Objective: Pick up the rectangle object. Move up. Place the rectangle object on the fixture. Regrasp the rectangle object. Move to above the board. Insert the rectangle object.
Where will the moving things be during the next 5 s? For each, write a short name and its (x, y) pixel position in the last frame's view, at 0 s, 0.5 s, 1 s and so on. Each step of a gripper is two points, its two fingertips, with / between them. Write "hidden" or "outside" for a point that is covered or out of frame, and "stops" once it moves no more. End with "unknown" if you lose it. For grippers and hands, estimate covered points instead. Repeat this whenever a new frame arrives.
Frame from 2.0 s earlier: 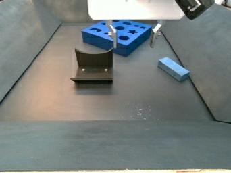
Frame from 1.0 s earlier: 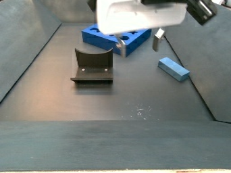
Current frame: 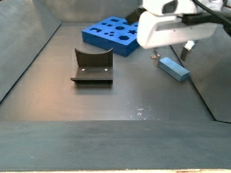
white robot gripper: (157, 66)/(182, 60) (160, 66)/(184, 59) (164, 66)/(186, 58) (166, 68)/(187, 59) (166, 73)/(187, 64) (165, 74)/(186, 66) (165, 74)/(186, 65) (166, 73)/(185, 65) (170, 71)/(181, 66) stops

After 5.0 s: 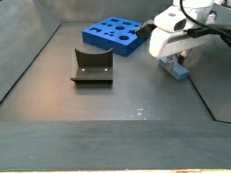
light blue rectangular block: (174, 68) (175, 62) (176, 54) (180, 42) (185, 31) (186, 18) (173, 8) (162, 5) (150, 10) (139, 15) (128, 19)
white robot gripper: (169, 70)/(179, 65) (170, 64)/(180, 59) (171, 57)/(182, 51) (174, 45)/(187, 39) (179, 32)/(192, 27) (179, 19)/(193, 14) (164, 8)/(180, 5) (152, 4)/(171, 2) (141, 10)/(159, 9) (129, 16)/(148, 16) (117, 20)/(137, 20)

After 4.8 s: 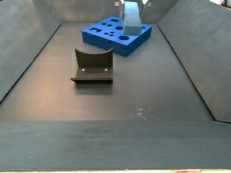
light blue rectangular block: (132, 18) (121, 20) (111, 21) (101, 21) (95, 25) (94, 41) hidden (93, 62) stops
white robot gripper: (122, 19)/(141, 19) (111, 22)/(130, 22) (101, 25)/(121, 24) (92, 25)/(111, 24) (85, 29)/(105, 28) (85, 43)/(103, 42) (85, 57)/(102, 57) (80, 60)/(105, 59) (75, 49)/(109, 48) (73, 34)/(109, 33) (70, 17)/(109, 13)

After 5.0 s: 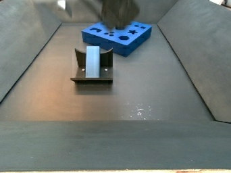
white robot gripper: (70, 17)/(109, 13) (75, 8)/(107, 4) (75, 9)/(108, 4) (74, 10)/(109, 4) (74, 10)/(109, 4) (73, 10)/(109, 3) (72, 9)/(109, 3) (72, 8)/(109, 3) (72, 7)/(108, 4) (72, 6)/(108, 4) (73, 10)/(108, 7)

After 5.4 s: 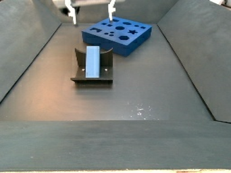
light blue rectangular block: (93, 62) (93, 62) (93, 62) (95, 61) (98, 55) (104, 32) (107, 18) hidden hidden hidden (125, 0)
white robot gripper: (76, 26)/(110, 23) (78, 44)/(110, 42) (79, 57)/(109, 55) (87, 60)/(102, 59) (89, 54)/(105, 53) (95, 30)/(112, 30) (99, 15)/(115, 17) outside outside outside outside

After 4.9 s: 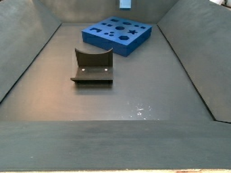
light blue rectangular block: (125, 0) (126, 1) (126, 1) (126, 1) (125, 0) (123, 0) (122, 0) (121, 0) (118, 0) (118, 1) (118, 3)

